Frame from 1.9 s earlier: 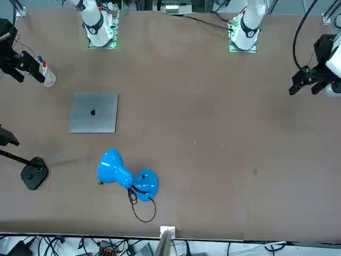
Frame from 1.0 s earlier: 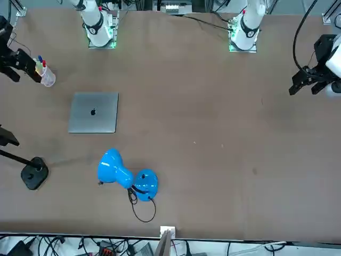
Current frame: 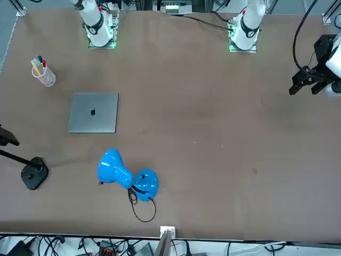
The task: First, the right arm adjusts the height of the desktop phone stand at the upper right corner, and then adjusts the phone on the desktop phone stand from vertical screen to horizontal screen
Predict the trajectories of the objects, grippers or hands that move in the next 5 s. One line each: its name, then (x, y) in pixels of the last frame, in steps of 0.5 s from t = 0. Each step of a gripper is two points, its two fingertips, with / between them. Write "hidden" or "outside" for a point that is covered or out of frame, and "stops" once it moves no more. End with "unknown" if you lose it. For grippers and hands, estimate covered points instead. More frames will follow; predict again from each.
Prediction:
black smartphone: (4, 135) (4, 135) (4, 135) (4, 135) (4, 135) (4, 135) (4, 135) (5, 136) (8, 138) (12, 140) (17, 141)
left gripper: outside outside outside outside outside outside outside outside (5, 152)/(3, 158) (9, 153)/(6, 159) (14, 154)/(11, 160)

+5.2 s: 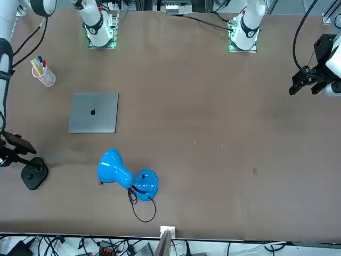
left gripper: (16, 155)/(13, 161) (14, 154)/(13, 163) (8, 148)/(10, 165) (4, 148)/(11, 163) (24, 151)/(31, 162) (44, 149)/(44, 160) (42, 145)/(39, 158) (28, 141)/(25, 156) (21, 138)/(17, 154) (19, 137)/(15, 152) (19, 137)/(15, 150)

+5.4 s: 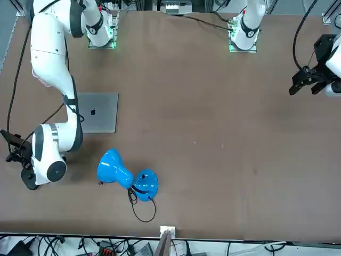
left gripper: (19, 137)/(15, 149) (19, 137)/(15, 148) (20, 137)/(15, 147) (21, 138)/(15, 147) (23, 139)/(16, 146) (25, 140)/(17, 145) (26, 141)/(17, 144) stops

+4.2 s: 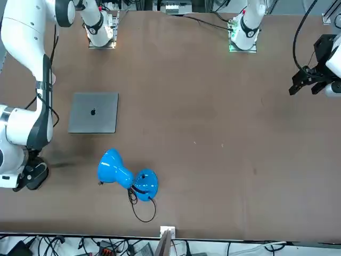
left gripper: (27, 143)/(17, 142) (27, 143)/(17, 142) (27, 143)/(17, 142) (33, 148)/(15, 143) (34, 147)/(14, 144) (34, 142)/(13, 143) (35, 130)/(12, 136) (34, 109)/(12, 117) (43, 87)/(21, 93) (47, 75)/(24, 79) (47, 68)/(25, 71)

